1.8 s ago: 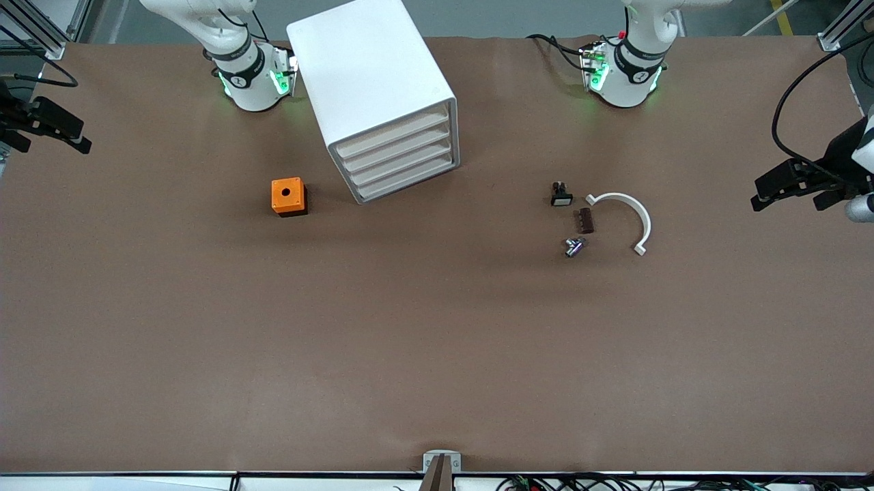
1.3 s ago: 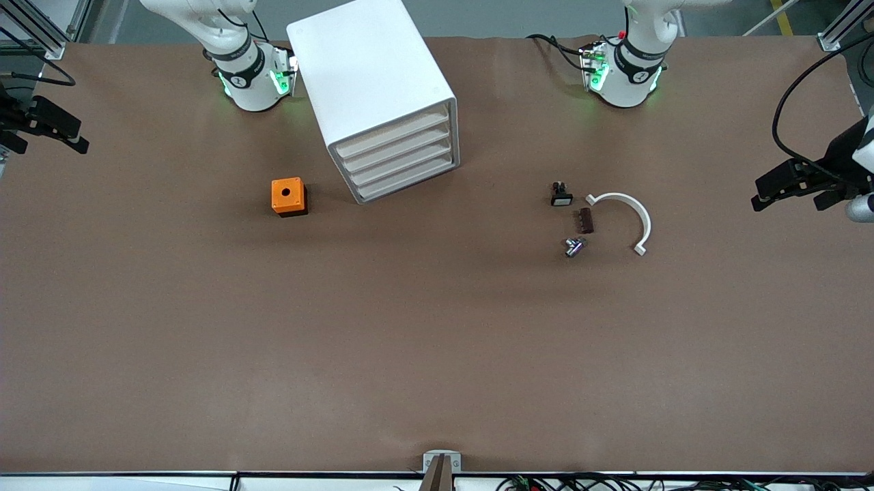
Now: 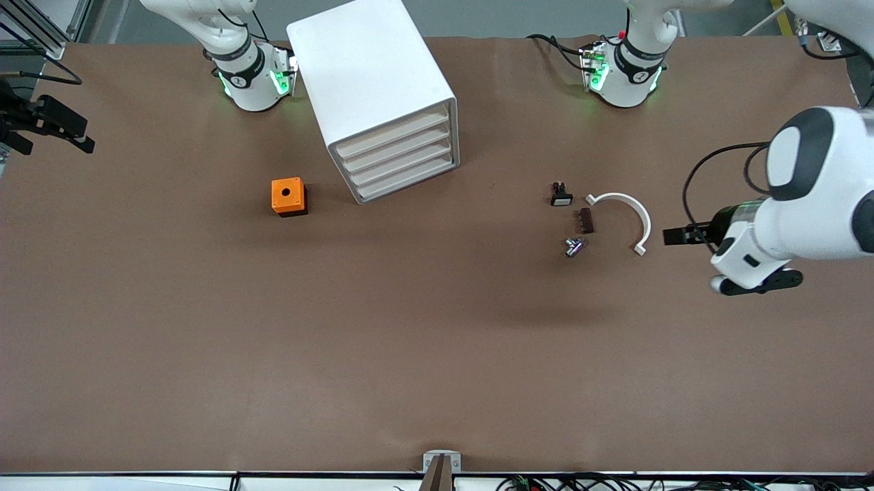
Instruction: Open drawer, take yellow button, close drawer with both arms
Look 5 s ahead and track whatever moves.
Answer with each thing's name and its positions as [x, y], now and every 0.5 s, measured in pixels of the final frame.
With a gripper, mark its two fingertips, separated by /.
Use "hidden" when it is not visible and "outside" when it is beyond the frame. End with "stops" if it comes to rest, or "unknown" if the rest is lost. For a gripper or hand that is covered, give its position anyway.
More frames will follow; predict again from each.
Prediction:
robot's left gripper: [668, 236]/[714, 230] [606, 246]/[643, 228] [545, 242]/[574, 210] [508, 233]/[526, 195] [497, 211]/[508, 173] [501, 191]/[513, 154] [482, 183]/[487, 148] [464, 176]/[466, 144] [447, 161]/[447, 134] [432, 137]/[432, 119] [427, 128]/[427, 112]
robot's right gripper: [33, 150]/[90, 148] [33, 150]/[91, 148] [33, 150]/[91, 148] [34, 150]/[91, 148] [34, 150]/[91, 148] [34, 149]/[92, 147] [35, 148]/[92, 146] [29, 142]/[87, 141] [31, 146]/[88, 145] [39, 160]/[95, 159] [54, 196]/[105, 197]

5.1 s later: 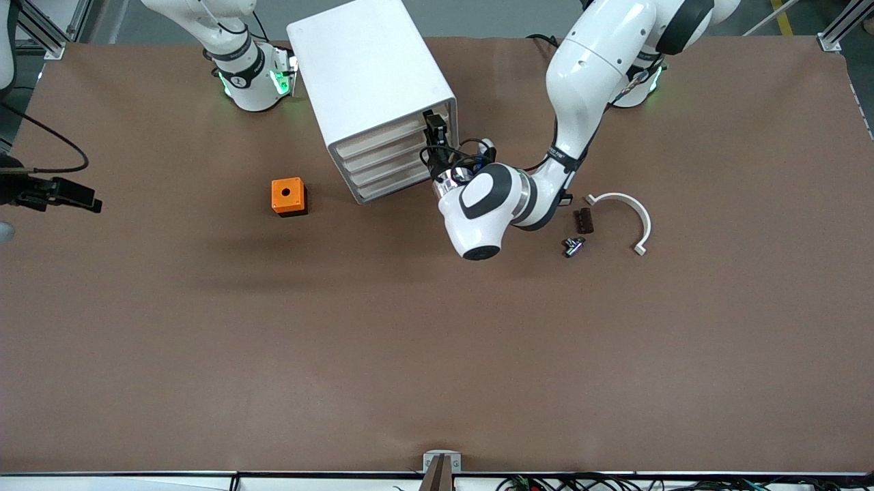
white drawer: [377, 95] [377, 95] [381, 104] [388, 119] [396, 138] [403, 152] stops
yellow button with black body: hidden hidden hidden [410, 125] [419, 139] [426, 154] [428, 159] stops
robot's left gripper: [426, 126]/[426, 111] [424, 118]/[424, 110] [426, 120]/[425, 114] [436, 137]/[436, 132] [447, 154]/[447, 149] [459, 169]/[459, 163] [465, 176]/[465, 170] [474, 199]/[477, 174] [471, 215]/[491, 179] [479, 242]/[506, 210] [500, 262]/[531, 234]
robot's right gripper: [48, 204]/[99, 206] [43, 210]/[91, 212] [81, 198]/[119, 215] [127, 192]/[162, 218] [204, 183]/[238, 214] [279, 175]/[311, 207] [371, 158]/[399, 189] [399, 151]/[428, 180] [409, 149]/[438, 177] [420, 153]/[447, 180] [423, 149]/[450, 176]

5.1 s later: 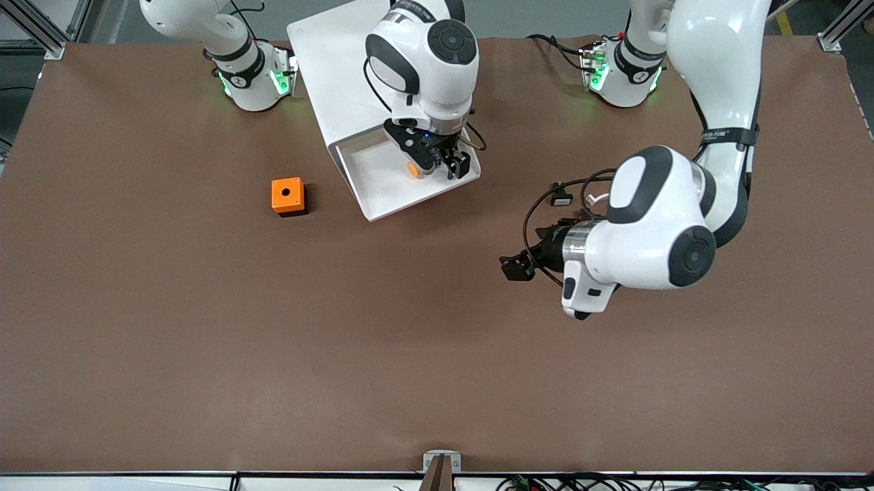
white drawer: [406, 158] [406, 158] [406, 158] [406, 158] [406, 158] [406, 158] [405, 157] [404, 156] [400, 147] [393, 132] [387, 119]
yellow button with black body: [426, 162] [426, 162] [426, 163] [413, 171] [324, 203] [221, 253] [177, 269] [161, 268] [158, 268] [164, 269] [169, 269]
robot's left gripper: [502, 262]/[535, 235] [483, 273]/[519, 251] [485, 280]/[518, 252] [484, 278]/[516, 250] [481, 274]/[513, 248] [455, 256]/[490, 232] [435, 237]/[470, 217] [412, 215]/[448, 198] [398, 200]/[434, 184] [387, 188]/[423, 171] [377, 175]/[412, 159]
robot's right gripper: [423, 148]/[450, 175] [422, 147]/[449, 175] [426, 153]/[446, 172] [423, 159]/[435, 172] [341, 182]/[357, 195] [222, 236]/[241, 244] [155, 267]/[173, 271] [152, 264]/[167, 266] [155, 259]/[170, 260] [162, 259]/[178, 261] [165, 259]/[180, 260]

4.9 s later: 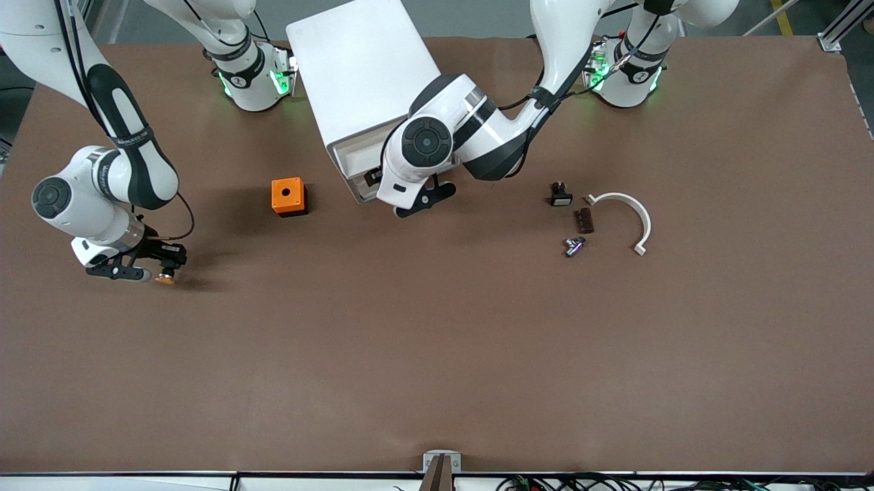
white drawer: [388, 121] [384, 111] [378, 98] stops
robot's left gripper: [378, 177]/[414, 161] [372, 166]/[407, 149] [371, 159]/[405, 142] [369, 157]/[403, 139] [369, 158]/[403, 140] [377, 175]/[410, 155] [406, 209]/[439, 184] [443, 234]/[473, 204] [509, 260]/[536, 227] [543, 276]/[567, 240] [554, 283]/[577, 247]
robot's right gripper: [165, 259]/[180, 260] [168, 259]/[183, 260] [161, 258]/[189, 261] [143, 258]/[178, 261] [107, 231]/[149, 235] [62, 199]/[111, 203] [37, 183]/[89, 187] [18, 181]/[73, 186] [10, 162]/[67, 166] [11, 149]/[67, 154] [27, 131]/[82, 135]

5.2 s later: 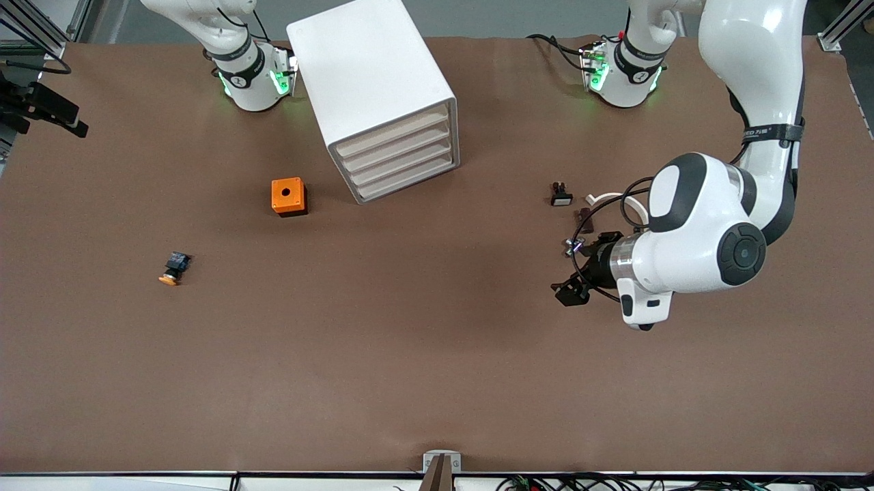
robot's left gripper: [555, 288]/[580, 253] [577, 283]/[613, 263] [621, 258]/[664, 248] [658, 240]/[702, 235] [676, 223]/[720, 221] [691, 209]/[738, 206] [726, 188]/[775, 184] [747, 173]/[801, 169] [760, 180]/[816, 176] stops

